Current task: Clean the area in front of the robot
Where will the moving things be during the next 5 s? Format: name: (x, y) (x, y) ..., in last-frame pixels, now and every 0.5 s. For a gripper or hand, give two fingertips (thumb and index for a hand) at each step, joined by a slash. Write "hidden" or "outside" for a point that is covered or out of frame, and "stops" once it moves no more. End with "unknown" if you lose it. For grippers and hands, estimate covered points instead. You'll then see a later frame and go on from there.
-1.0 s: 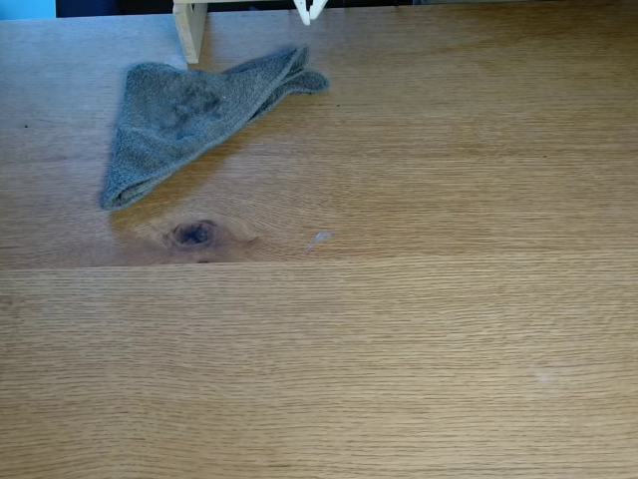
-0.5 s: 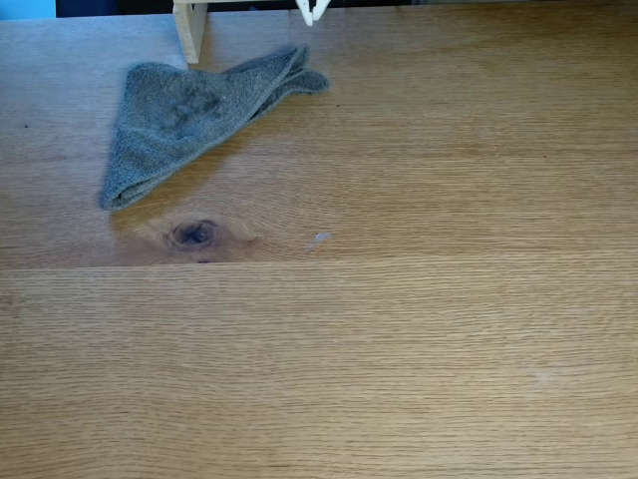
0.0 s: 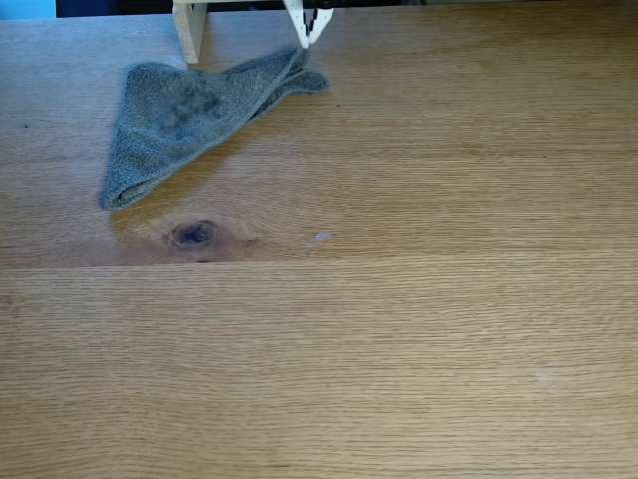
gray cloth: (192, 118) (192, 118) (192, 118) (180, 121) (167, 125) (154, 133) (140, 141) (220, 147) (322, 153) (339, 179) (319, 213)
white robot gripper: (305, 48)/(312, 42) (225, 27)/(240, 25) (146, 81)/(206, 100) (138, 105)/(191, 125) (130, 130)/(176, 150) (113, 115)/(143, 131) (97, 100)/(109, 112) (193, 107)/(207, 112) (318, 121)/(337, 117) (355, 173)/(371, 166) (339, 233)/(356, 228)
human hand: outside outside (565, 8)/(556, 20) (549, 27)/(538, 47) (532, 47)/(520, 74) outside outside outside outside outside outside

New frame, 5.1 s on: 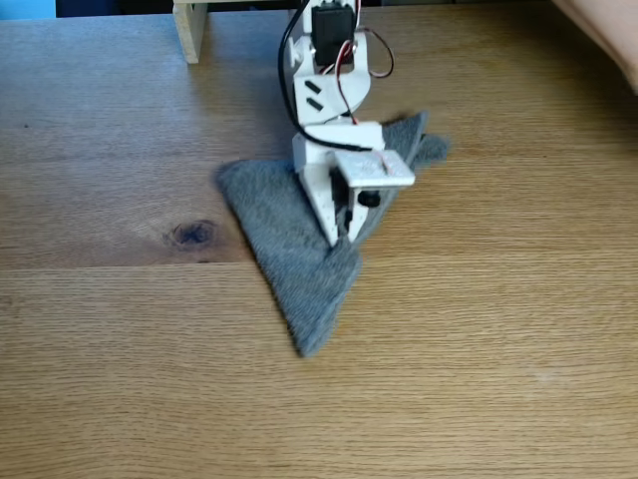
gray cloth: (313, 220) (261, 202) (279, 196) (344, 196) (282, 241) (192, 213) (157, 138) (151, 102) (140, 118) stops
white robot gripper: (333, 245)/(351, 241) (265, 226)/(281, 228) (284, 220)/(300, 221) (361, 223)/(378, 216) (281, 273)/(299, 272) (163, 218)/(181, 225) (104, 96)/(122, 106) (102, 72)/(122, 82) (97, 110)/(143, 130) (184, 71)/(203, 75) (279, 35)/(286, 30)

